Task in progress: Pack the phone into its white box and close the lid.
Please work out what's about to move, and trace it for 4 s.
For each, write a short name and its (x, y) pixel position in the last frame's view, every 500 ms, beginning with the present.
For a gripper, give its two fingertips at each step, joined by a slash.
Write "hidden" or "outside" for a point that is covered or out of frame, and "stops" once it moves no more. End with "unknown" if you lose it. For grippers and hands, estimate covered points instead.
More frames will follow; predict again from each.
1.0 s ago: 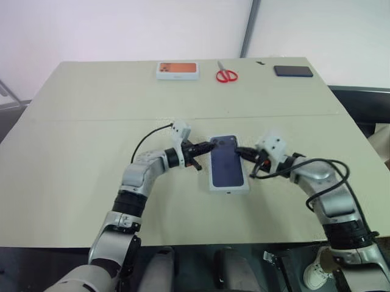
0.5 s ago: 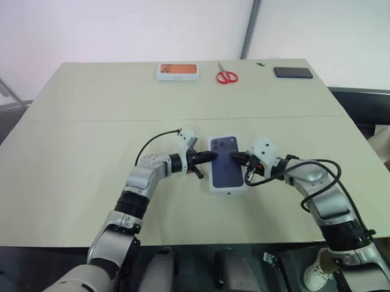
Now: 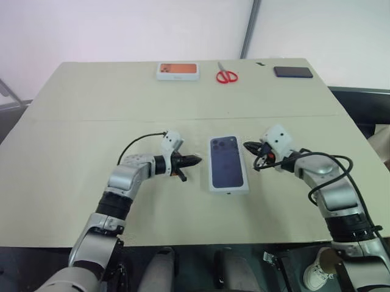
left gripper: (202, 159)/(201, 159) (208, 164)/(206, 163) (211, 166)/(210, 165) (213, 163)/(212, 163) (213, 162)/(212, 161) (212, 144)/(210, 143) (226, 155)/(224, 153) (214, 153)/(205, 144) (161, 148)/(146, 133)
right gripper: (243, 144)/(244, 143) (245, 153)/(246, 151) (246, 158)/(247, 157) (249, 159)/(249, 157) (248, 164)/(249, 162) (250, 142)/(251, 141) (238, 153)/(240, 151) (235, 164)/(241, 151) (245, 161)/(257, 140)

